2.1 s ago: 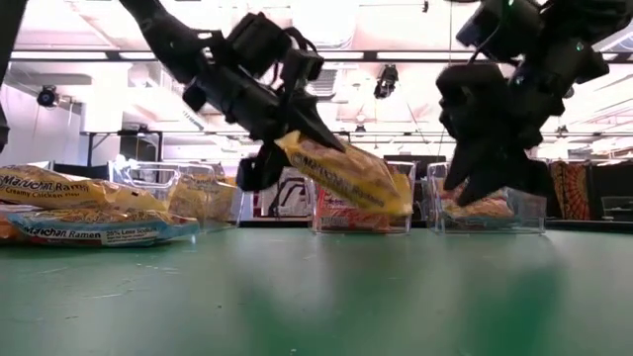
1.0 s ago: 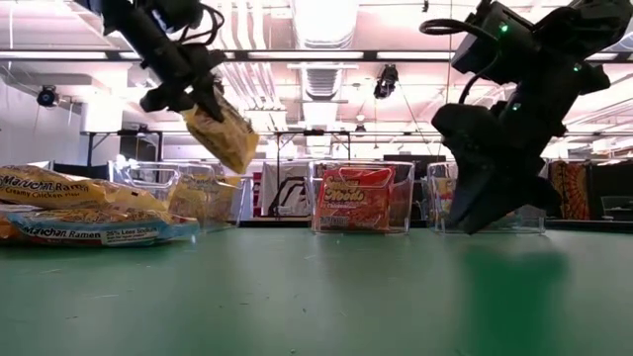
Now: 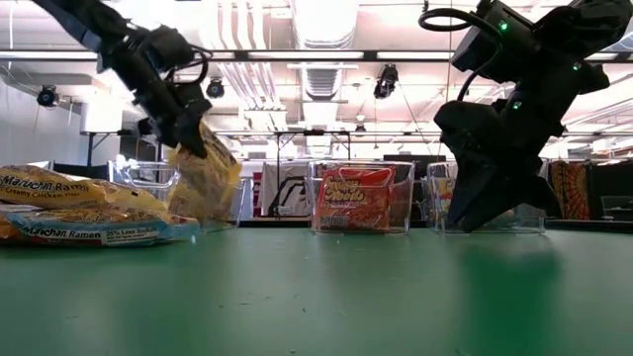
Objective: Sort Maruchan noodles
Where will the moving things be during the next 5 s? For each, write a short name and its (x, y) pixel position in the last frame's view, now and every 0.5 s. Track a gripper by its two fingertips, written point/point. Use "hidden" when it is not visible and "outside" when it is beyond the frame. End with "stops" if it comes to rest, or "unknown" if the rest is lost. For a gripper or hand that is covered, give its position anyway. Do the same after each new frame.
yellow ramen packet: (205, 166) (205, 175) (206, 182) (204, 188) (194, 194) (195, 195) (191, 195) (186, 195) (188, 196) stops
robot's left gripper: (197, 157)/(203, 155) (196, 172)/(202, 171) (196, 177)/(201, 177) (191, 182)/(197, 183) (175, 192)/(184, 193) (184, 186)/(191, 188) (178, 189)/(186, 191) (171, 185)/(184, 191) (180, 180)/(191, 188) (183, 165)/(195, 171) (187, 149)/(201, 147)

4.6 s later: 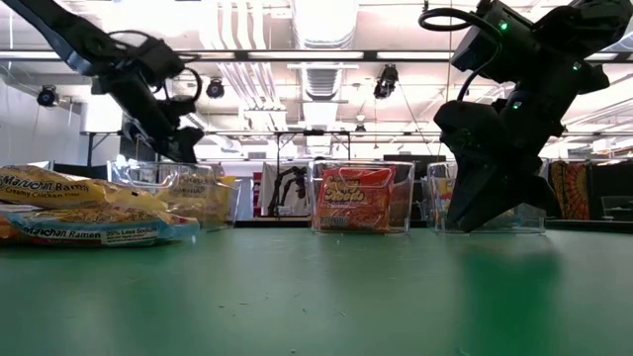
yellow ramen packet: (67, 192) (67, 192) (67, 192) (67, 192) (67, 192) (67, 192) (74, 193) (85, 196) (93, 197) (101, 196) (109, 196)
blue less-sodium ramen packet: (101, 226) (101, 226) (101, 226) (101, 226) (101, 226) (101, 226) (106, 227) (114, 228) (122, 228) (129, 227) (136, 226)
orange ramen packet: (12, 223) (12, 223) (12, 223) (12, 223) (12, 223) (12, 223) (14, 224) (19, 224) (23, 224) (27, 224) (32, 223)
robot's left gripper: (182, 161)/(195, 165) (189, 150)/(203, 146) (199, 148)/(210, 132) (145, 163)/(164, 144) (122, 119)/(142, 101) (40, 135)/(84, 126) (19, 175)/(79, 166) (4, 187)/(70, 184) (62, 178)/(116, 163) (27, 175)/(97, 160) (44, 147)/(101, 137)

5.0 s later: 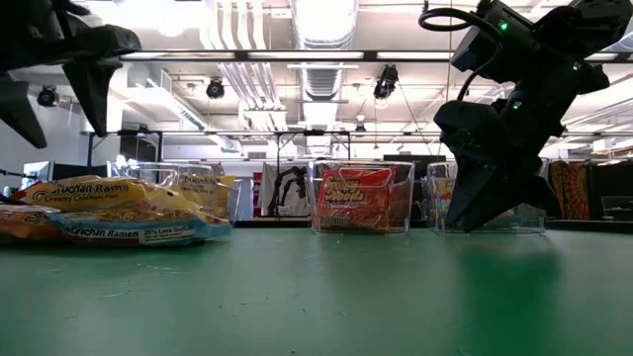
yellow ramen packet: (109, 196) (109, 196) (109, 196) (115, 195) (117, 194) (117, 194) (117, 194) (117, 194) (117, 194) (121, 195) (140, 196)
blue less-sodium ramen packet: (136, 226) (136, 226) (136, 226) (141, 227) (141, 227) (141, 227) (141, 227) (141, 227) (141, 227) (143, 227) (156, 228)
robot's left gripper: (44, 147)/(101, 137) (90, 185)/(127, 172) (96, 201)/(131, 188) (111, 210)/(142, 197) (131, 191)/(159, 170) (140, 169)/(166, 144) (134, 157)/(159, 127) (105, 146)/(137, 113) (68, 174)/(105, 150) (77, 189)/(110, 170) (104, 201)/(135, 182)
robot's right gripper: (449, 242)/(460, 249) (449, 242)/(460, 249) (449, 242)/(460, 249) (449, 242)/(460, 249) (449, 242)/(460, 249) (449, 242)/(460, 249) (445, 240)/(457, 248) (387, 183)/(397, 194) (333, 125)/(340, 142) (269, 162)/(281, 177) (254, 146)/(265, 162)

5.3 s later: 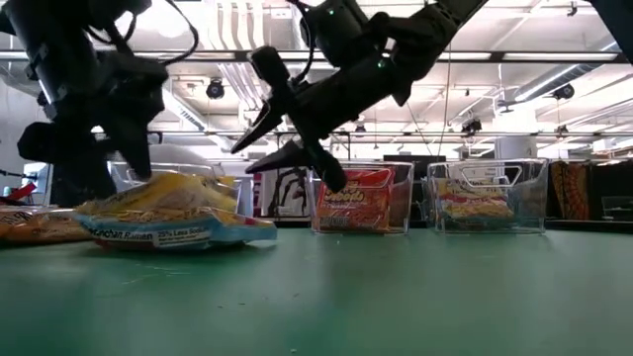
yellow ramen packet: (158, 196) (154, 197) (154, 197) (157, 197) (160, 198) (160, 198) (162, 194) (165, 186) (174, 160) (191, 109) (208, 65)
blue less-sodium ramen packet: (173, 228) (178, 228) (178, 228) (176, 229) (174, 229) (173, 229) (171, 230) (165, 231) stops
robot's left gripper: (114, 200)/(144, 179) (114, 158)/(140, 123) (99, 162)/(132, 134) (80, 188)/(121, 158) (101, 207)/(143, 174) (116, 217)/(158, 183) (138, 213)/(170, 182) (149, 201)/(164, 186) (165, 168)/(176, 152) (176, 117)/(184, 102) (196, 70)/(201, 54)
robot's right gripper: (237, 167)/(248, 183) (236, 178)/(249, 194) (200, 179)/(211, 195) (199, 207)/(211, 223) (205, 216)/(217, 231) (205, 216)/(217, 231) (200, 215)/(212, 231) (188, 168)/(197, 189) (261, 117)/(268, 136) (301, 120)/(308, 135) (311, 60)/(316, 78)

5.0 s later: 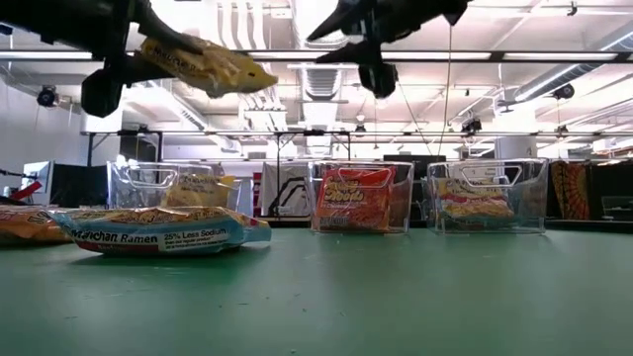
yellow ramen packet: (208, 65) (213, 32) (216, 12) hidden hidden hidden hidden hidden hidden (344, 12) (334, 12)
robot's left gripper: (196, 70)/(201, 54) (201, 42)/(205, 25) outside outside outside outside outside outside outside outside outside
robot's right gripper: (311, 60)/(316, 78) (294, 16)/(302, 53) outside/(293, 31) outside/(291, 28) outside/(290, 22) outside/(294, 2) outside outside outside (360, 15)/(356, 26) (358, 16)/(354, 25)

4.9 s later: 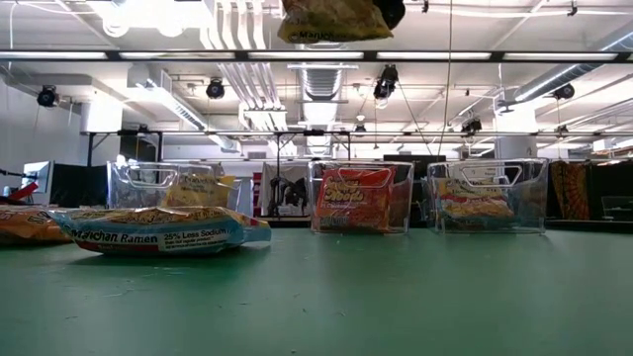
yellow ramen packet: (334, 9) (335, 23) (329, 7) (330, 9) (335, 6) (312, 28) (233, 79) (200, 138) (194, 175) (191, 191) (185, 192)
robot's left gripper: outside outside outside outside outside (302, 17)/(307, 5) (227, 68)/(230, 63) (187, 119)/(191, 119) (188, 157)/(193, 157) (190, 173)/(195, 174) (173, 170)/(184, 171)
robot's right gripper: (354, 15)/(350, 24) (356, 29)/(352, 35) (348, 8)/(344, 13) (347, 5)/(343, 10) (352, 5)/(350, 13) (391, 6)/(389, 14) (423, 23)/(423, 29) (427, 37)/(429, 42) (424, 39)/(430, 47) stops

